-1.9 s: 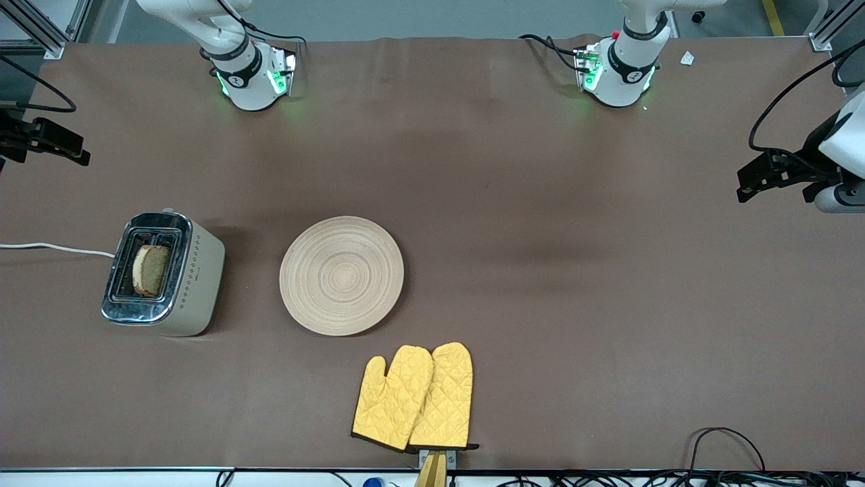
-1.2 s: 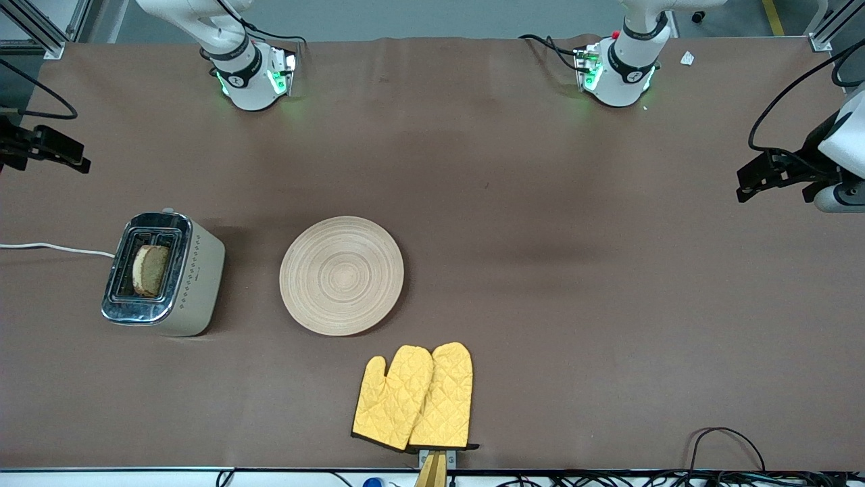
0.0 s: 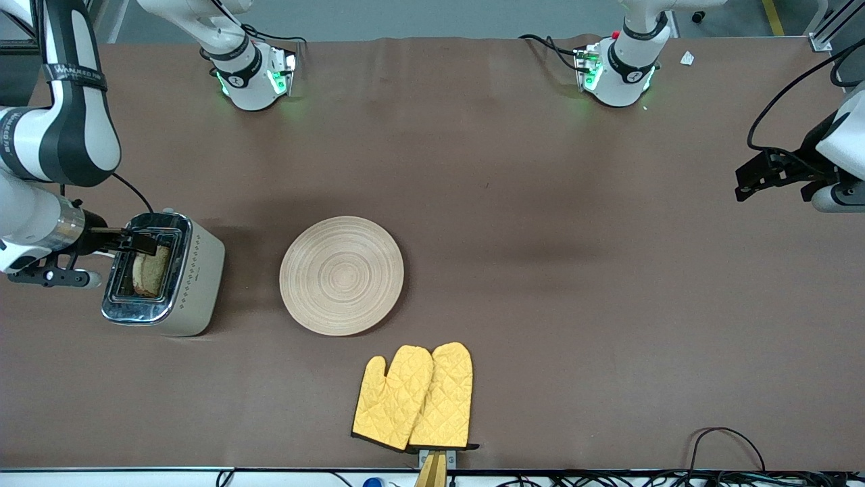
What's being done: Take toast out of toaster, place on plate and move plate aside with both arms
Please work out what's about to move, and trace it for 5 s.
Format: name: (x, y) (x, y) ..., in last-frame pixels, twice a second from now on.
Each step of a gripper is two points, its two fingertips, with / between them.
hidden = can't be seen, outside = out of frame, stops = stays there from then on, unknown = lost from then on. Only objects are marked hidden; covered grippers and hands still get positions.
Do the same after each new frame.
slice of toast: (150, 271) (150, 271) (150, 271) (151, 263) (178, 241) (265, 255) (346, 264) (347, 271) (319, 269) (317, 261) (315, 262)
robot's right gripper: (107, 248)/(151, 251) (116, 258)/(155, 261) (138, 262)/(154, 263) (129, 257)/(135, 258) (156, 225)/(161, 225) (249, 241)/(254, 242) (336, 251)/(340, 252) (333, 261)/(337, 261) (300, 259)/(303, 259) (296, 251)/(299, 252) (272, 246)/(292, 250)

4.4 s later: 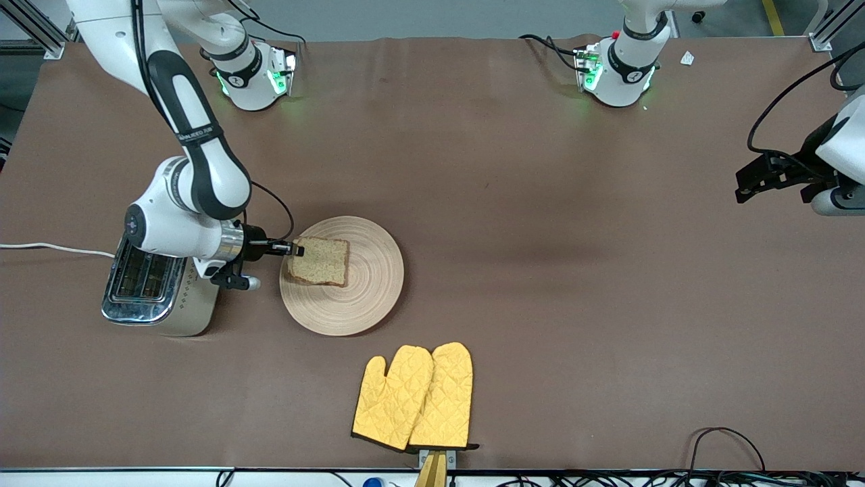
robot's left gripper: (740, 198)/(800, 197) (739, 200)/(797, 199) (697, 207)/(746, 210) (612, 232)/(640, 236) (531, 260)/(551, 261) (448, 271)/(468, 270) (405, 265)/(427, 264) (388, 267)/(410, 266) (378, 269)/(401, 269) (379, 268)/(387, 268) (381, 271)/(384, 271)
robot's right gripper: (299, 251)/(302, 252) (275, 247)/(293, 250) (245, 241)/(274, 242) (126, 227)/(167, 225) (56, 191)/(107, 190) (13, 164)/(71, 164) (19, 162)/(77, 162) (20, 161)/(79, 161) (25, 161)/(83, 161) stops

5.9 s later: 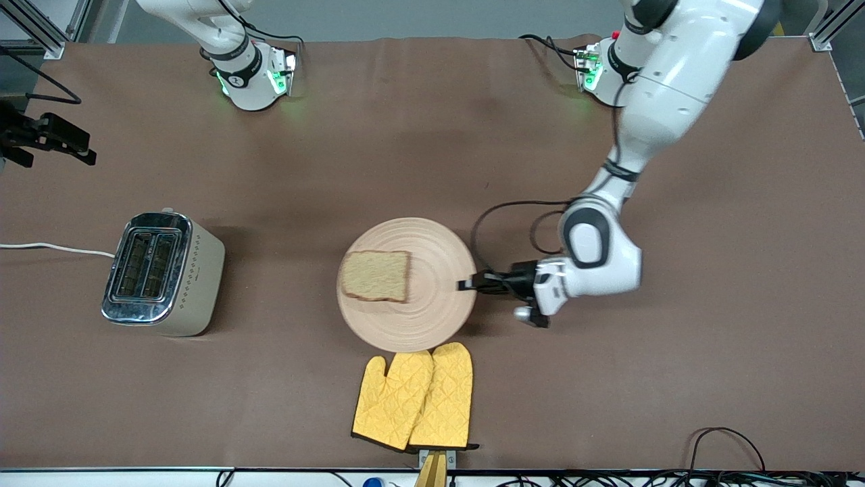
slice of toast: (376, 276) (507, 273) (582, 267) (593, 268) stops
round wooden plate: (407, 284) (537, 282) (614, 273) (624, 275) stops
robot's left gripper: (456, 287)/(457, 288) (589, 288)/(590, 289) (664, 279)/(665, 280) (678, 279)/(678, 280) (688, 271)/(691, 281) (751, 271)/(769, 287) (754, 271)/(794, 293) (731, 231)/(784, 250) (727, 194)/(787, 209) (717, 176)/(779, 187) (714, 173)/(774, 181)
robot's right gripper: (34, 162)/(92, 160) (34, 162)/(92, 160) (33, 162)/(92, 160) (33, 160)/(91, 158) (33, 160)/(91, 158) (31, 160)/(90, 158) (22, 158)/(81, 158) (17, 156)/(77, 156) stops

